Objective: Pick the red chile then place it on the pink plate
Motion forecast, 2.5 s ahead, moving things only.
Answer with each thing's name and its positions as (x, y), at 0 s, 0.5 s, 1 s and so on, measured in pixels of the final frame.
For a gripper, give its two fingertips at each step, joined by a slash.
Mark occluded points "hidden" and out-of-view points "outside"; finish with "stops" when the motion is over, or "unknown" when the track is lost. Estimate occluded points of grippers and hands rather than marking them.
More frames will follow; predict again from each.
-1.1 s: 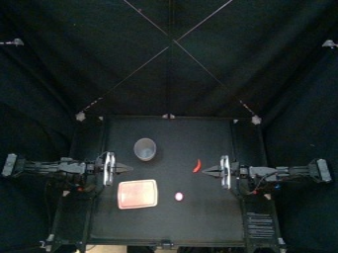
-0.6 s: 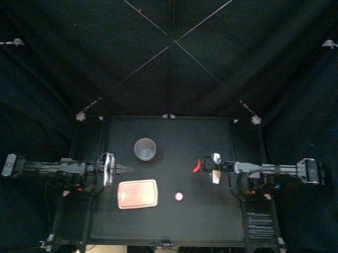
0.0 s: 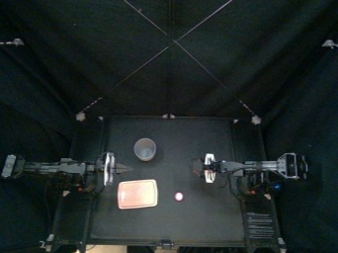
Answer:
right gripper: (199, 168)/(199, 171) (197, 165)/(198, 172) (196, 164)/(197, 174) (196, 164)/(197, 174) (195, 163)/(196, 174) (195, 161)/(196, 171)

